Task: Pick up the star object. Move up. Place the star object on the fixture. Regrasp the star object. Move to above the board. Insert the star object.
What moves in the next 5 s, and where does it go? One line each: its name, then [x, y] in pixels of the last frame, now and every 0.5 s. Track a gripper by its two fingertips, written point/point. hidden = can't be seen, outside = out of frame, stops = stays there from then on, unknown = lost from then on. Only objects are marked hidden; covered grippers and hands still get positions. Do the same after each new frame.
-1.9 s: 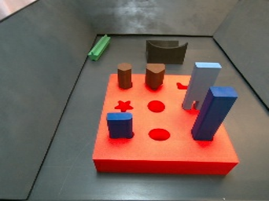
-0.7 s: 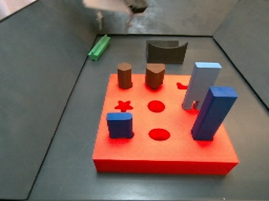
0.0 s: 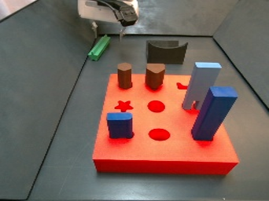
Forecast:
green star-shaped peg: [99, 48] [99, 48] [99, 48] [102, 48] [106, 50] [108, 50] [108, 50] [106, 44] [105, 36] [104, 27] [104, 17]
gripper: [120, 41]/[99, 38] [119, 43]/[99, 41] [119, 45]/[99, 42] [124, 48]/[104, 45] [125, 49]/[105, 46] [119, 48]/[111, 47] [119, 48]/[110, 47] [119, 45]/[110, 43] [118, 36]/[109, 35] [118, 28]/[109, 27] [118, 18]/[108, 17]

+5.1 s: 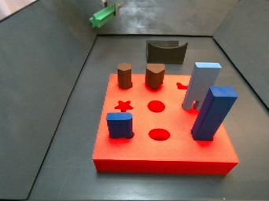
green star-shaped peg: [103, 16] [102, 5] [111, 4] [126, 5] [140, 3] [153, 1] [158, 1] [164, 1] [167, 8] [168, 24] [168, 36]
gripper: [118, 15]/[108, 14] [117, 1]/[106, 1] [126, 4]/[114, 4] [137, 9]/[125, 9] [149, 12]/[137, 13] [158, 3]/[146, 4] [165, 2]/[152, 2] [172, 2]/[160, 2] [172, 16]/[160, 16] [170, 35]/[159, 35] [170, 50]/[160, 50]

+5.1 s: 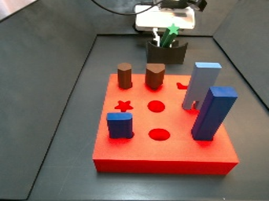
gripper: [170, 50]/[160, 50] [179, 41]/[155, 40] [182, 24]/[157, 23] [191, 8]/[163, 5] outside outside outside outside outside outside [186, 20]/[158, 19]

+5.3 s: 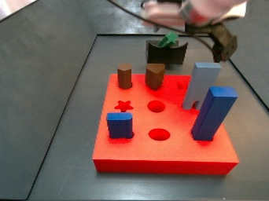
green star-shaped peg: [167, 41] [170, 32] [172, 23] hidden hidden hidden [131, 4] [125, 7] [125, 10] [126, 23] [124, 47]
gripper: [184, 32]/[157, 32] [176, 43]/[164, 44] [181, 23]/[168, 23] outside outside outside outside outside outside outside [138, 38]/[116, 32]

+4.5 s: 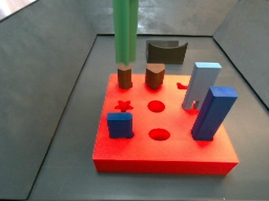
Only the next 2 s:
green star-shaped peg: [126, 23] [124, 47] [125, 56] [125, 65] [125, 72]
gripper: outside [138, 38]/[116, 32] [137, 55]/[117, 48] [137, 64]/[117, 57] [137, 69]/[118, 62]

